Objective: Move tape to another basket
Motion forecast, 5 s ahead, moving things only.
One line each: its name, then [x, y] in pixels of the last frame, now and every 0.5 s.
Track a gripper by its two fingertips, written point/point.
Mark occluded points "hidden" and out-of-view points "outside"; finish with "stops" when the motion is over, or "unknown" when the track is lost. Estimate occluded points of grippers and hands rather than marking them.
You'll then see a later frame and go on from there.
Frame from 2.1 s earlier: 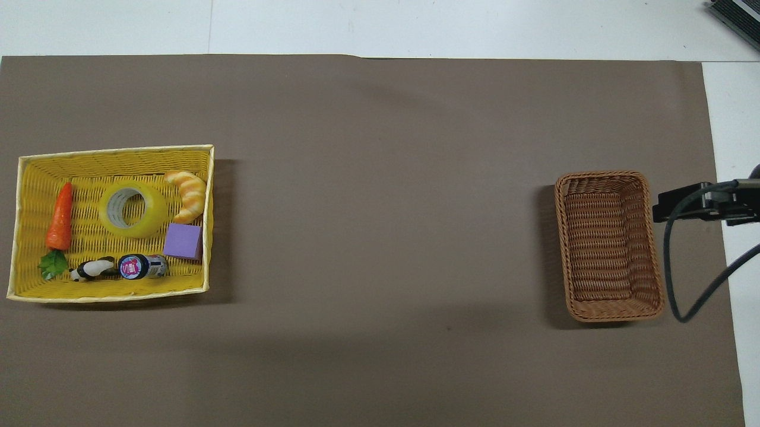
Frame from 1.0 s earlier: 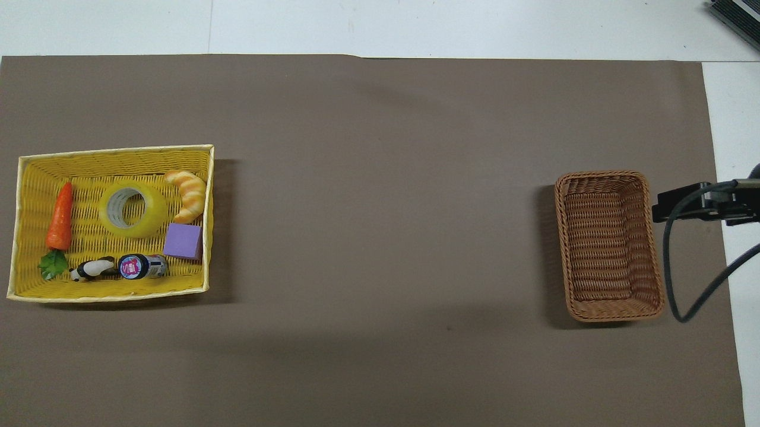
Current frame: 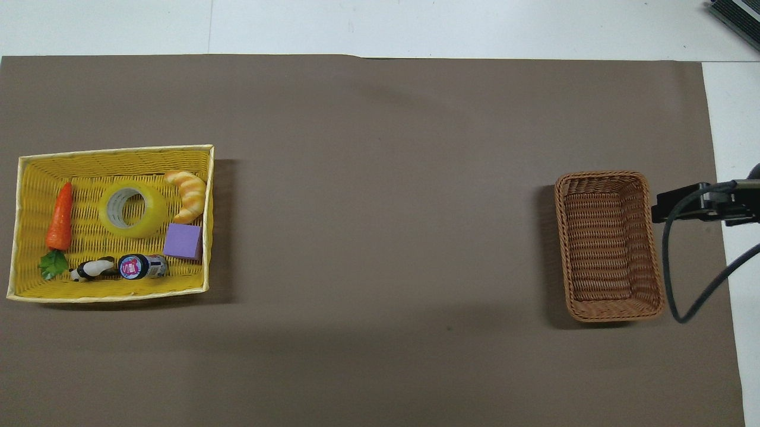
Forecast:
yellow tape roll: [133, 209] [133, 209] [133, 209] [133, 209] [133, 209] [133, 209] [133, 209] [129, 206] [130, 192] [203, 189] [298, 205]
robot's left gripper: outside [8, 198]/outside [54, 182]/outside [96, 195]/[43, 192] [110, 200]/[63, 198] [119, 206]/[76, 205] [124, 213]/[89, 212] [108, 204]/[98, 203] [111, 190]/[100, 189] [189, 186]/[179, 186] [284, 202]/[275, 201]
robot's right gripper: [727, 217]/[658, 214] [726, 217]/[657, 215] [726, 218]/[657, 215] [726, 218]/[657, 215] [725, 218]/[656, 216] [723, 218]/[655, 216] [717, 221]/[649, 219] [693, 225]/[629, 223] [658, 227]/[596, 228] [612, 237]/[556, 238] [539, 250]/[490, 250]

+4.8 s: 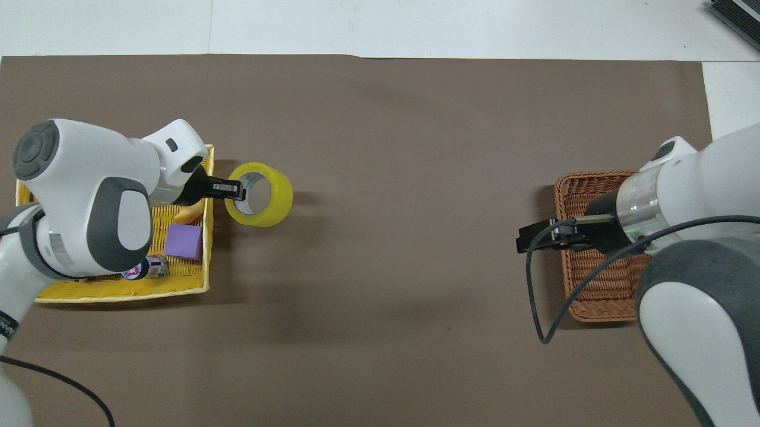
yellow tape roll: [259, 196] [348, 216] [385, 232] [396, 246] [403, 255] stops
robot's left gripper: [241, 192]/[232, 192] [330, 213]/[321, 211] [369, 229]/[360, 228] [381, 244]/[372, 244] [387, 254]/[378, 255] [388, 255]/[378, 255] [387, 255]/[378, 255] [387, 255]/[378, 255] [395, 252]/[369, 253] [393, 238]/[354, 242] [370, 216]/[331, 221]
robot's right gripper: [574, 244]/[522, 245] [495, 256]/[451, 253] [450, 267]/[412, 252] [444, 261]/[409, 250] [438, 259]/[403, 249] [421, 262]/[399, 257] [419, 262]/[400, 257] [419, 262]/[400, 257] [417, 262]/[401, 258] [408, 261]/[408, 260] [407, 262]/[407, 262]

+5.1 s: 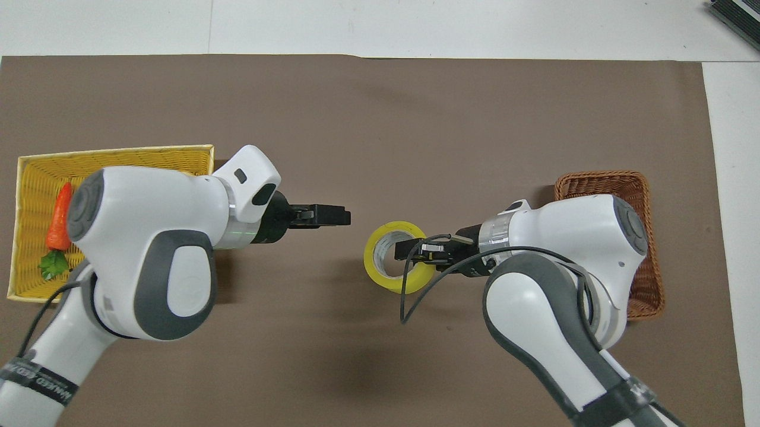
yellow tape roll: [400, 257] [456, 246] [537, 240] [615, 247] [644, 253] [644, 247] [628, 242] [619, 245] [621, 236] stops
robot's left gripper: [347, 216]/[307, 219] [214, 198]/[162, 193] [87, 177]/[16, 166] [47, 190]/outside [18, 208]/outside stops
robot's right gripper: [410, 262]/[410, 262] [465, 250]/[465, 250] [542, 243]/[542, 243] [620, 247]/[620, 247] [661, 247]/[661, 247] [655, 239]/[655, 239] [635, 231]/[635, 231] [629, 232]/[621, 239] [649, 214]/[620, 242] [659, 202]/[629, 233] [685, 183]/[646, 215]

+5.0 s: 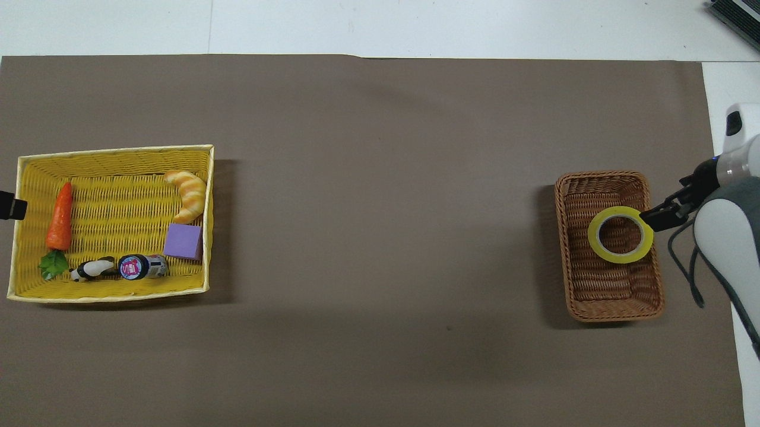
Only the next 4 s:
robot's right gripper: [685, 183]/[646, 215] [700, 183]/[648, 204] [717, 208]/[655, 216] [732, 213]/[664, 217] [735, 206]/[667, 207] [736, 205]/[668, 205] [743, 202]/[674, 203] [751, 202]/[683, 201] [751, 202]/[682, 201]

